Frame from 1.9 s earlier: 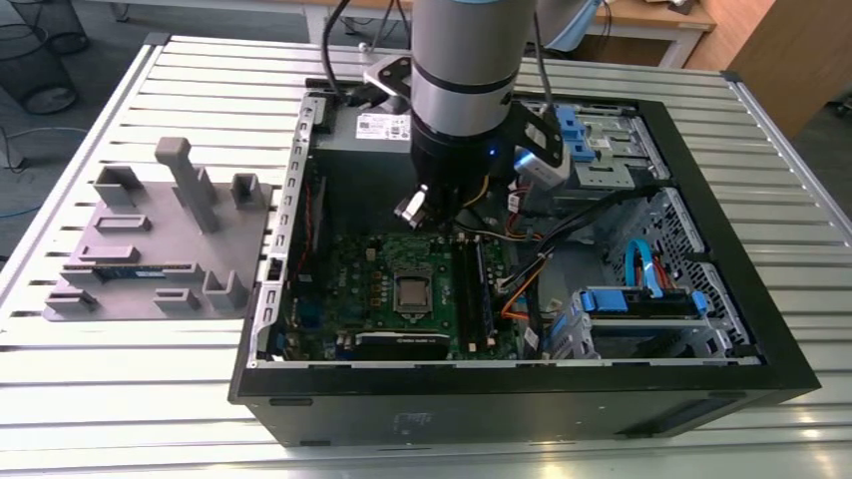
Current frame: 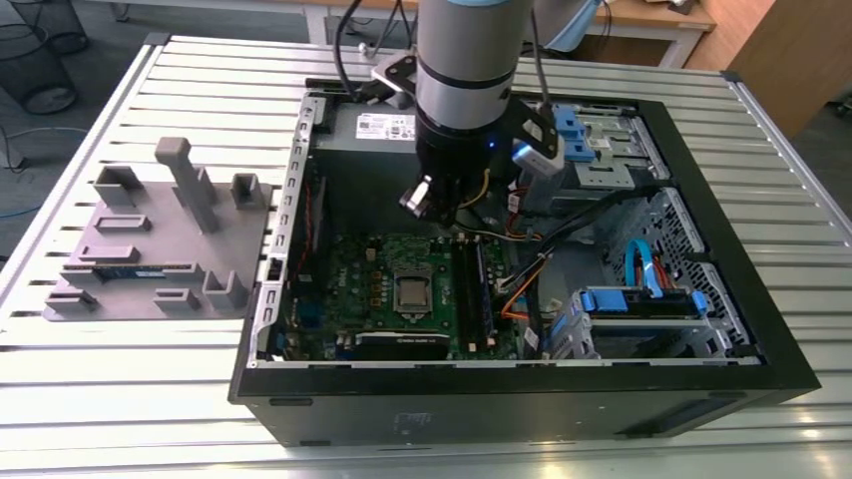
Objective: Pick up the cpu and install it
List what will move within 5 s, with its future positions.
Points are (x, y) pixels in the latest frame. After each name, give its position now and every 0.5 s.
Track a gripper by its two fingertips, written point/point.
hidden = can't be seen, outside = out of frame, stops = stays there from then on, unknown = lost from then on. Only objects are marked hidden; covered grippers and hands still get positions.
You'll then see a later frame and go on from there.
gripper: (449, 226)/(449, 226) (449, 227)/(448, 227) (448, 228)/(448, 228) (448, 230)/(448, 230) (447, 233)/(447, 233) (447, 236)/(447, 236) (448, 240)/(447, 240) (448, 245)/(447, 246) (448, 251)/(447, 252) stops

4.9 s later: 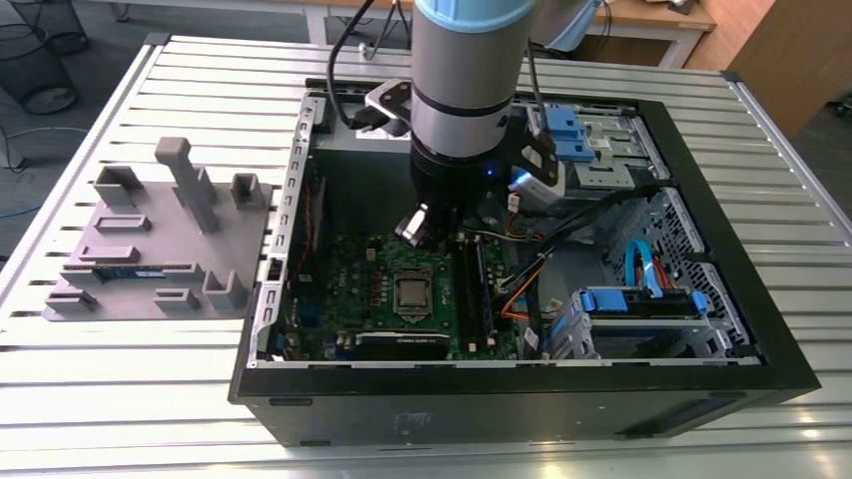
gripper: (447, 253)/(447, 254) (447, 256)/(446, 256) (446, 260)/(445, 260) (444, 263)/(443, 264) (443, 268)/(443, 269) (442, 269)/(442, 270) (441, 270)/(440, 270) (441, 271)/(440, 271) (441, 276)/(440, 276) (441, 279)/(441, 280) (441, 283)/(440, 283)

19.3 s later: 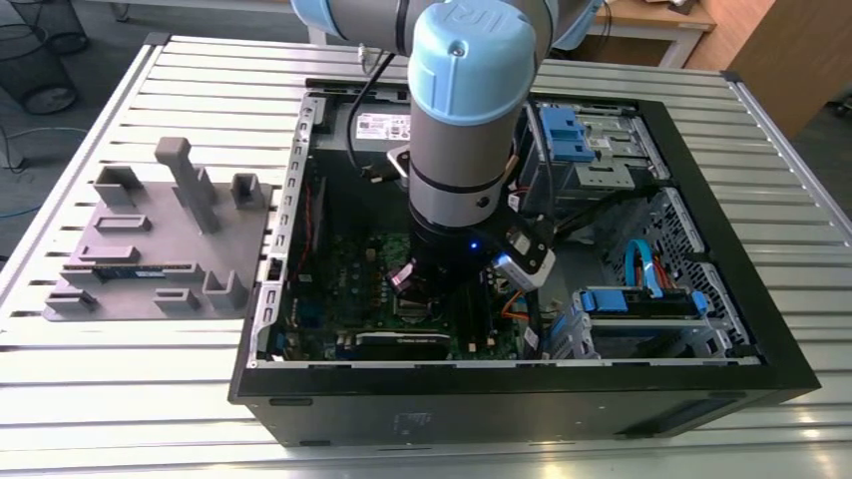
gripper: (447, 310)/(447, 310) (448, 310)/(447, 310) (449, 310)/(448, 310) (448, 310)/(448, 310) (447, 309)/(447, 309) (448, 305)/(447, 306) (449, 299)/(449, 300) (450, 293)/(450, 294) (450, 293)/(450, 293) (443, 293)/(442, 293) (442, 293)/(442, 294)

